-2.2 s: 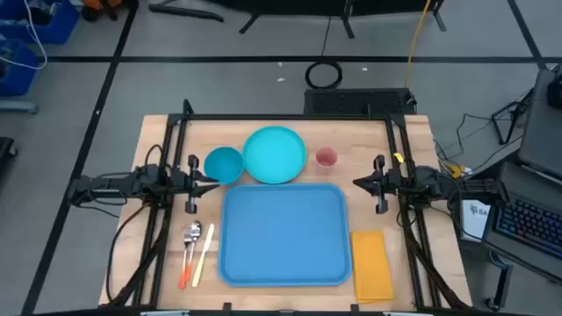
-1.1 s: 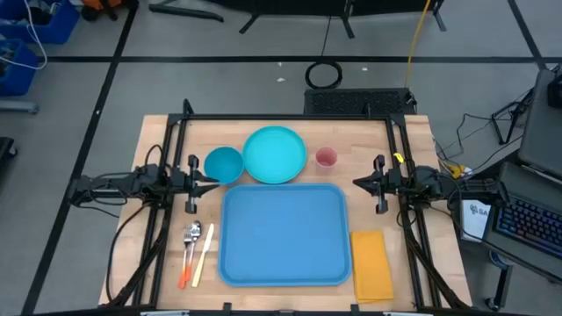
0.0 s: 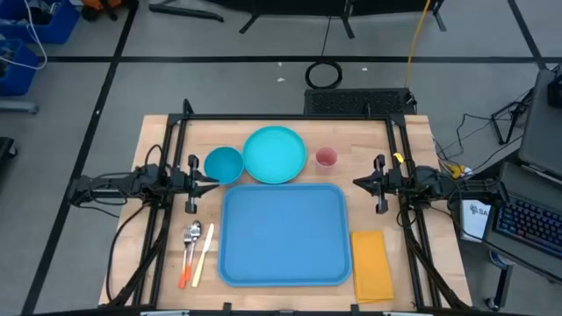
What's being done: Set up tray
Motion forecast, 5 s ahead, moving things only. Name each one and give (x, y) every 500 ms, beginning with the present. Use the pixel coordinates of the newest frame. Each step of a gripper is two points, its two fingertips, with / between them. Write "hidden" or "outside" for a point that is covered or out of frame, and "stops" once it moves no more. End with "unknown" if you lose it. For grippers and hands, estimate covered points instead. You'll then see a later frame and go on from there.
robot's left gripper: (219, 181)/(219, 185) (219, 181)/(219, 185) (219, 181)/(219, 185) (217, 178)/(217, 182) (206, 163)/(206, 167) (207, 165)/(207, 169) (189, 145)/(189, 148) (196, 145)/(197, 148) stops
robot's right gripper: (351, 184)/(351, 184) (354, 180)/(354, 180) (358, 173)/(358, 173) (362, 166)/(362, 166) (354, 153)/(354, 153) (304, 168)/(304, 168) (289, 187)/(289, 187) (282, 179)/(282, 179) (282, 184)/(282, 182) (286, 185)/(285, 176) (291, 182)/(291, 173)

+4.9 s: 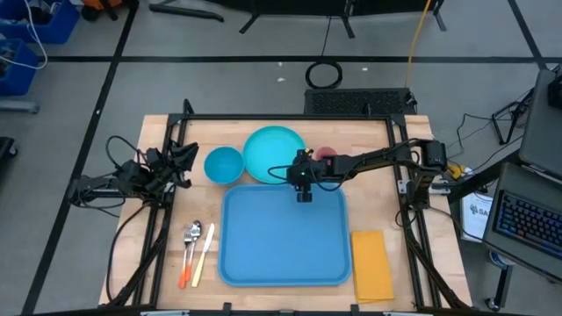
teal plate: (274, 154) (274, 154) (274, 154) (274, 154) (281, 151) (287, 150) (282, 151) (276, 160) (275, 185) (277, 208) (280, 217)
robot's right gripper: (290, 182)/(291, 173) (290, 183)/(290, 174) (289, 182)/(290, 173) (288, 182)/(289, 177) (288, 179)/(288, 176) (285, 177)/(285, 177) (282, 179)/(282, 179) (280, 191)/(280, 191) (284, 215)/(284, 215) (291, 238)/(291, 238) (297, 246)/(297, 246)

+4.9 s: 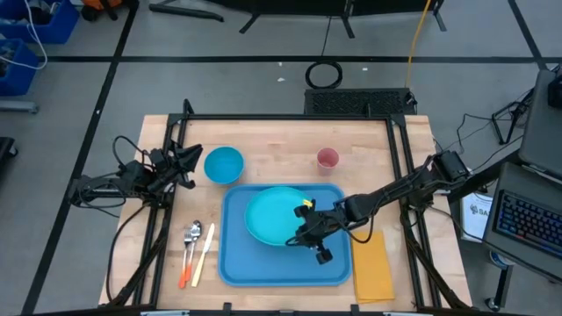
teal plate: (279, 216) (284, 223) (287, 232) (287, 235) stops
robot's right gripper: (294, 245)/(294, 245) (300, 255)/(300, 255) (305, 265)/(305, 264) (305, 269)/(305, 268) (304, 272)/(301, 267) (297, 254)/(294, 248) (298, 211)/(298, 205) (308, 185)/(309, 178) (319, 177)/(324, 165) (320, 170)/(324, 158) (319, 171)/(323, 160)

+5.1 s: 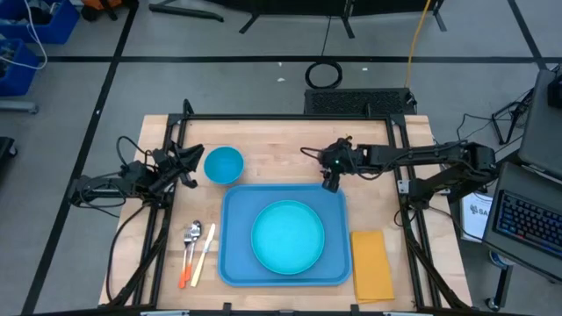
pink translucent cup: (327, 160) (328, 161) (327, 158) (327, 173) (327, 181) (328, 189) (328, 197) stops
robot's right gripper: (320, 171)/(324, 160) (323, 166)/(323, 165) (320, 167)/(320, 167) (320, 183)/(320, 183) (325, 197)/(325, 197) (327, 203)/(327, 203) (324, 207)/(324, 207) (322, 210)/(323, 206) (321, 210)/(322, 204) (320, 211)/(321, 205) (298, 205)/(297, 198)

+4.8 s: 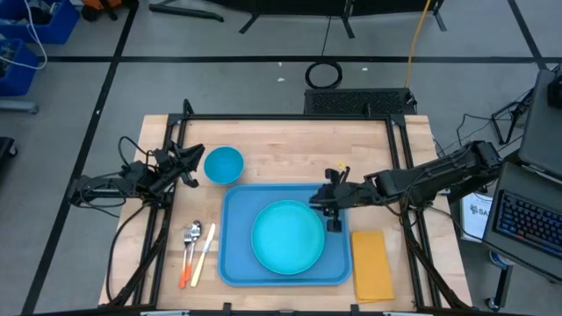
small blue bowl: (224, 165) (224, 165) (224, 165) (224, 165) (224, 165) (224, 165) (224, 165) (224, 164) (225, 161) (237, 174) (252, 190)
robot's left gripper: (202, 145)/(204, 147) (202, 145)/(204, 147) (207, 149)/(209, 151) (223, 165)/(224, 168) (232, 173)/(233, 176) (231, 172)/(235, 182) (229, 171)/(235, 182) (231, 174)/(234, 182) (232, 177)/(232, 177) (243, 183)/(243, 184) (251, 206)/(251, 206)
robot's right gripper: (309, 207)/(309, 200) (285, 208)/(284, 202) (283, 199)/(282, 193) (285, 201)/(284, 194) (286, 200)/(285, 194) (286, 200)/(285, 194) (286, 200)/(285, 194) (286, 200)/(285, 194) (286, 200)/(285, 194) (286, 196)/(286, 189) (293, 195)/(293, 188)

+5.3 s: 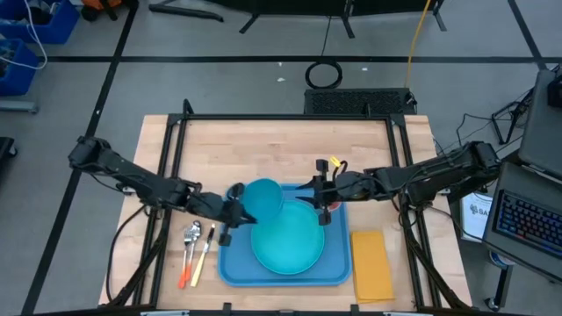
small blue bowl: (262, 200) (269, 210) (276, 221) (284, 231) (285, 232) stops
robot's left gripper: (258, 221)/(258, 221) (269, 237)/(269, 237) (275, 248)/(274, 249) (277, 252)/(277, 253) (277, 256)/(277, 256) (279, 253)/(279, 254) (280, 254)/(280, 254) (281, 254)/(281, 254) (281, 252)/(278, 259) (272, 241)/(268, 249) (266, 215)/(265, 223)
robot's right gripper: (296, 196)/(296, 190) (296, 197)/(296, 190) (296, 197)/(296, 190) (297, 197)/(296, 190) (297, 197)/(296, 190) (297, 197)/(296, 190) (297, 197)/(296, 190) (297, 197)/(297, 190) (297, 197)/(297, 190) (297, 199)/(297, 192) (315, 208)/(315, 201)

